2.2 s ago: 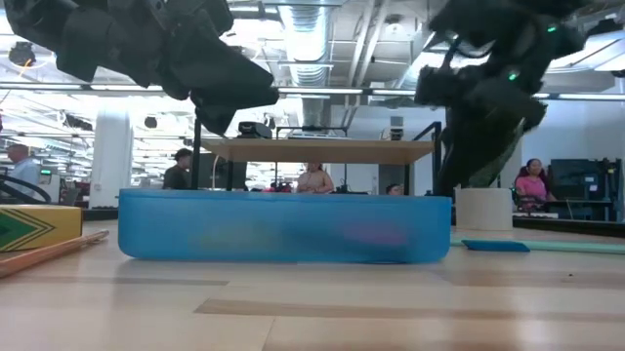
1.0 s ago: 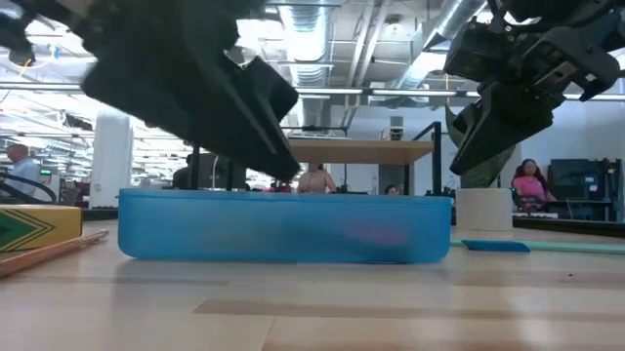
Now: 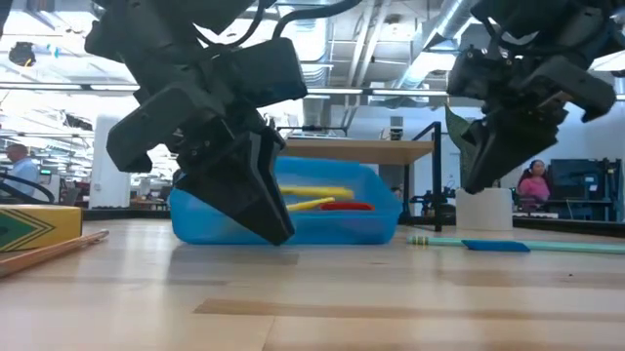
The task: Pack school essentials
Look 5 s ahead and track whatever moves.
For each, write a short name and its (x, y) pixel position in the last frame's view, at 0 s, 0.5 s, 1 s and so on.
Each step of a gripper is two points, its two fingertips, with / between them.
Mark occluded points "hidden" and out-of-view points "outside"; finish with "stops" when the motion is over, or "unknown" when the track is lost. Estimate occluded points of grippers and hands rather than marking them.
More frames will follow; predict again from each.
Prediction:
blue translucent pencil case: (285, 203) (278, 220) stops
mint green pencil: (520, 245) (520, 245) (520, 245) (526, 248) (527, 249) (520, 249) (506, 249) (495, 249) (500, 253) (506, 258) (510, 261)
blue eraser: (495, 246) (495, 246) (495, 246) (519, 251) (523, 253) (523, 253) (523, 253) (523, 253) (526, 253) stops
robot's left gripper: (291, 234)/(286, 240) (300, 176)/(295, 177) (331, 154)/(328, 150) (394, 170)/(400, 167) (436, 215)/(458, 223) (418, 233)/(436, 242) (400, 240)/(418, 251) (388, 252)/(398, 260) (387, 266)/(388, 267) (405, 234)/(405, 234) (404, 195)/(404, 195)
robot's right gripper: (473, 189)/(469, 190) (489, 203)/(484, 203) (486, 256)/(481, 254) (474, 234)/(466, 234) (522, 186)/(515, 187) (615, 249)/(603, 248) (598, 265)/(587, 263) (585, 258)/(578, 257) (581, 255)/(573, 254) (569, 208)/(562, 209) (510, 132)/(505, 135)

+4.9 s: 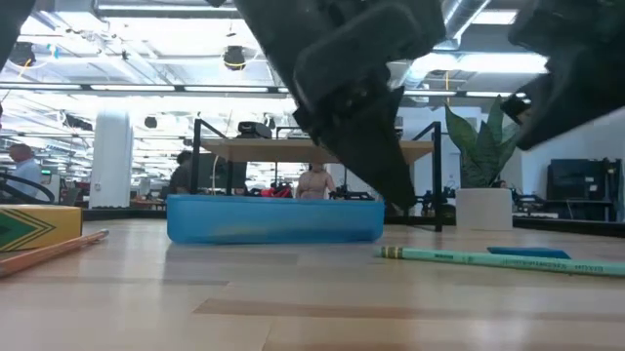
mint green pencil: (510, 261) (510, 261) (510, 260) (510, 260) (510, 261) (504, 247) (481, 193) (361, 172) (279, 147) hidden hidden
robot's left gripper: (409, 200)/(409, 201) (388, 216)/(388, 219) (394, 229)/(391, 241) (389, 278)/(385, 292) (382, 292)/(381, 295) (381, 259)/(381, 259) (346, 181)/(346, 181) (270, 147)/(270, 147) (214, 149)/(214, 149) (201, 182)/(201, 181) (264, 96)/(262, 85)
robot's right gripper: (521, 142)/(516, 144) (567, 152)/(558, 156) outside/(616, 226) outside outside outside (554, 216)/(553, 216) (422, 99)/(422, 99) (415, 37)/(415, 37) (413, 49)/(412, 50) (519, 155)/(511, 156)

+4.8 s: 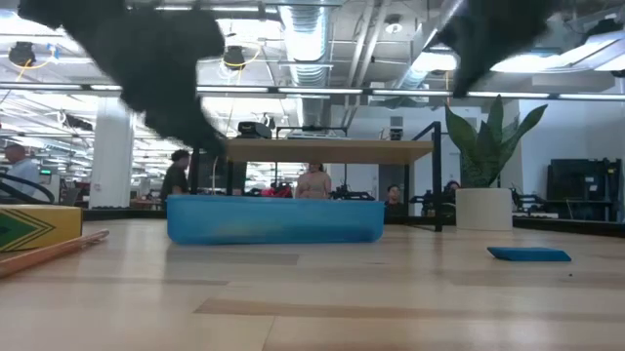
blue eraser: (529, 254) (529, 254) (529, 254) (531, 255) (507, 248) (479, 243) (481, 247) (481, 247) (481, 247) (483, 247) (488, 247)
robot's left gripper: (228, 154)/(228, 148) (285, 75)/(283, 66) (358, 118)/(358, 114) (367, 133)/(367, 132) (374, 149)/(374, 151) (379, 140)/(378, 145) stops
robot's right gripper: (462, 96)/(457, 98) (583, 214)/(564, 213) (575, 247)/(522, 239) (559, 285)/(532, 274) (530, 259)/(525, 258) (489, 227)/(489, 227) (481, 225)/(471, 224) (455, 210)/(432, 216) (465, 214)/(440, 226) (463, 227)/(438, 236) (462, 251)/(438, 259)

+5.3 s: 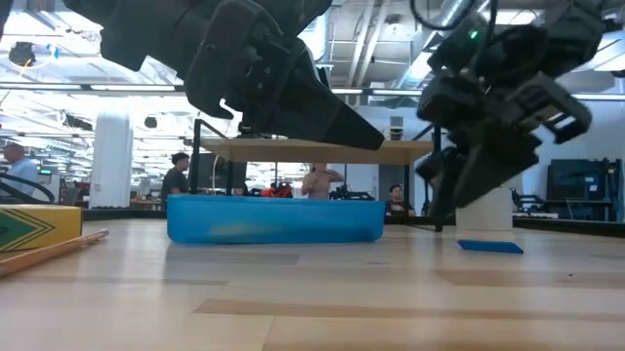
blue eraser: (490, 247) (490, 247) (490, 247) (488, 244) (485, 242) (484, 241) (420, 175) (329, 177) hidden hidden hidden
robot's left gripper: (380, 140)/(380, 142) (385, 131)/(385, 133) (389, 130)/(389, 134) (392, 131)/(391, 136) (394, 126)/(394, 131) (393, 128)/(393, 133) (354, 91)/(353, 92) (256, 69)/(252, 67) (162, 113)/(161, 112) (124, 78)/(122, 77) (135, 137)/(117, 131)
robot's right gripper: (456, 204)/(434, 214) (505, 226)/(483, 226) (502, 210)/(486, 214) (479, 248)/(470, 243) (485, 257)/(472, 253) (494, 263)/(481, 258) (428, 181)/(426, 181) (321, 182)/(321, 181) (282, 184)/(283, 183) (281, 144)/(280, 145) (275, 137)/(274, 138)

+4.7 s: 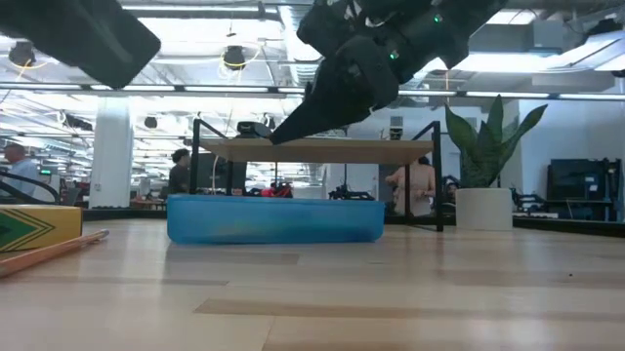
orange pencil: (47, 253) (47, 253) (47, 253) (47, 253) (47, 253) (47, 253) (47, 253) hidden hidden (147, 157) (253, 168)
robot's left gripper: (128, 74)/(124, 72) (153, 129)/(117, 120) (150, 160)/(99, 157) (118, 182)/(49, 184) (66, 285)/outside (39, 300)/outside (14, 308)/outside (18, 303)/(17, 303) (88, 216)/(88, 216) (225, 163)/(225, 163) (347, 143)/(347, 143)
robot's right gripper: (276, 137)/(275, 138) (275, 137)/(274, 137) (276, 137)/(275, 138) (292, 89)/(289, 95) (294, 96)/(291, 101) (295, 98)/(292, 103) (296, 99)/(293, 104) (296, 99)/(293, 104) (300, 102)/(296, 106) (347, 48)/(345, 52) (401, 39)/(402, 43)

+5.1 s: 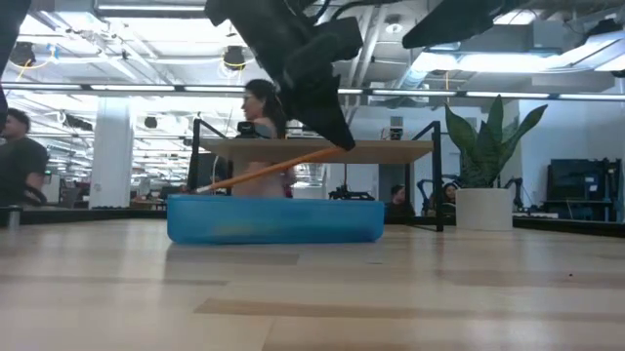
orange pencil: (271, 170) (273, 197) hidden hidden hidden hidden hidden hidden hidden hidden hidden
yellow and green crayon box: hidden hidden hidden hidden hidden hidden hidden (2, 224) (10, 226) (16, 228) (16, 228)
robot's left gripper: (348, 143)/(348, 143) (353, 168)/(353, 168) (338, 162)/(342, 160) (317, 118)/(318, 114) (199, 123)/(196, 121) outside outside outside outside outside outside

